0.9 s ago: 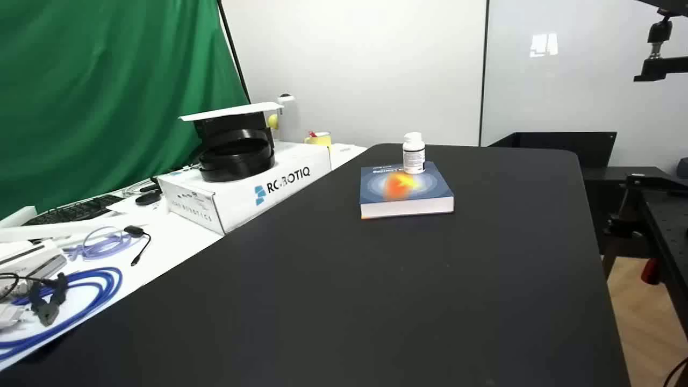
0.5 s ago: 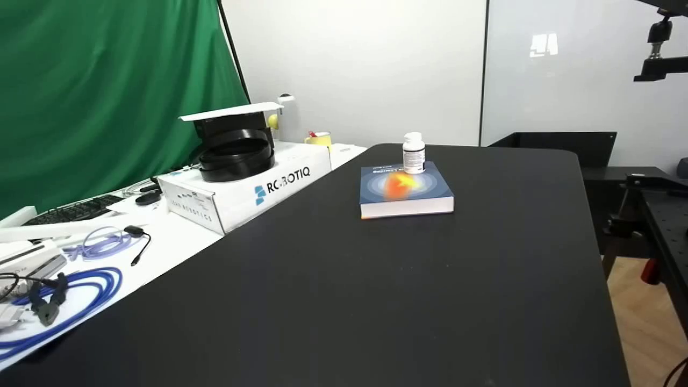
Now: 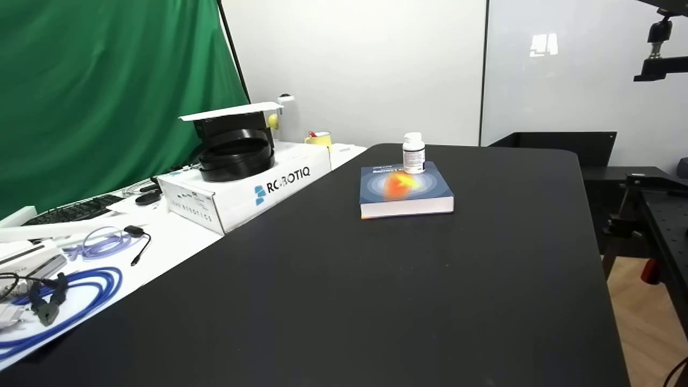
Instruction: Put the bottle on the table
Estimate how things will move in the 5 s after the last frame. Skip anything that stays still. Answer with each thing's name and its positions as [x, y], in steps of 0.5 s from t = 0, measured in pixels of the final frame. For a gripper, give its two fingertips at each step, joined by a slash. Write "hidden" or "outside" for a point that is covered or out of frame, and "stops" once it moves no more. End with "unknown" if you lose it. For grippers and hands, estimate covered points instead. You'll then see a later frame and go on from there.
white pill bottle: [414, 154] [414, 154] [414, 154] [414, 154] [414, 154] [414, 154] [414, 154] [414, 154] [413, 140] [418, 127] [428, 117]
gripper: outside [424, 24]/[411, 31] [408, 80]/[390, 92] [414, 107]/[394, 120] [421, 118]/[399, 131] [418, 123]/[396, 134] [422, 128]/[399, 138] [421, 137]/[405, 145] [418, 133]/[407, 138] [428, 98]/[417, 102] [442, 96]/[431, 101]

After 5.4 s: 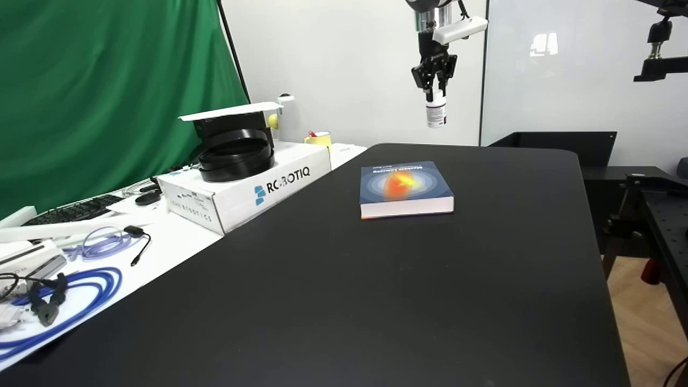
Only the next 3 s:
white pill bottle: [435, 110] [427, 113] [422, 122] [425, 139] [426, 143] stops
gripper: [441, 96]/[431, 101] [435, 98]/[424, 102] [427, 109]/[416, 113] [432, 130]/[421, 133] [432, 134]/[421, 137] [432, 135]/[422, 139] [433, 124]/[414, 130]

